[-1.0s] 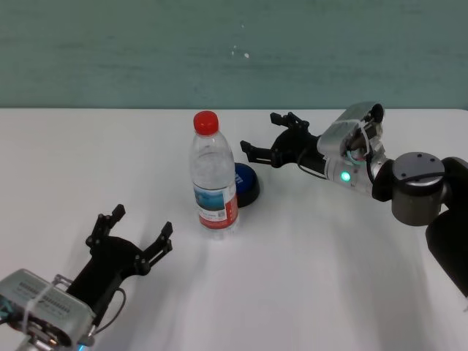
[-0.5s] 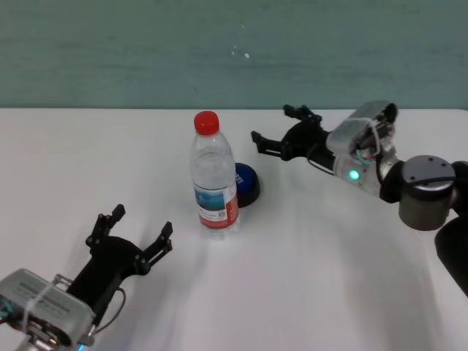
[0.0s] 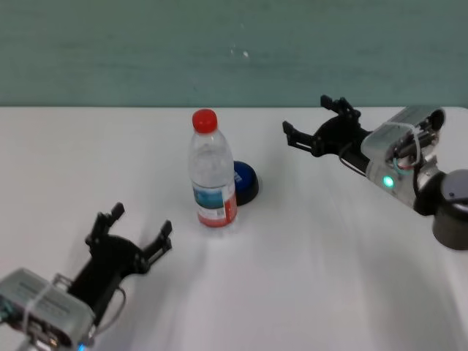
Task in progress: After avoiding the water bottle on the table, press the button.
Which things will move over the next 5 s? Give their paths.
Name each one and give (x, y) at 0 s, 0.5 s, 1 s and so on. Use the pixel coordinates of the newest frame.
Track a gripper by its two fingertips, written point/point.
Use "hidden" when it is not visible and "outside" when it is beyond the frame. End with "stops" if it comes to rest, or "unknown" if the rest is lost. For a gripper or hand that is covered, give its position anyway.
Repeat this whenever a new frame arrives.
right gripper: (286, 124)/(323, 100) (313, 136)/(355, 112) (333, 150)/(380, 128) (343, 164)/(393, 144) (326, 175)/(375, 156) (304, 185)/(352, 165) (292, 195)/(336, 171) (291, 197)/(336, 173) (296, 196)/(341, 175) (299, 197)/(342, 177) (299, 199)/(341, 180)

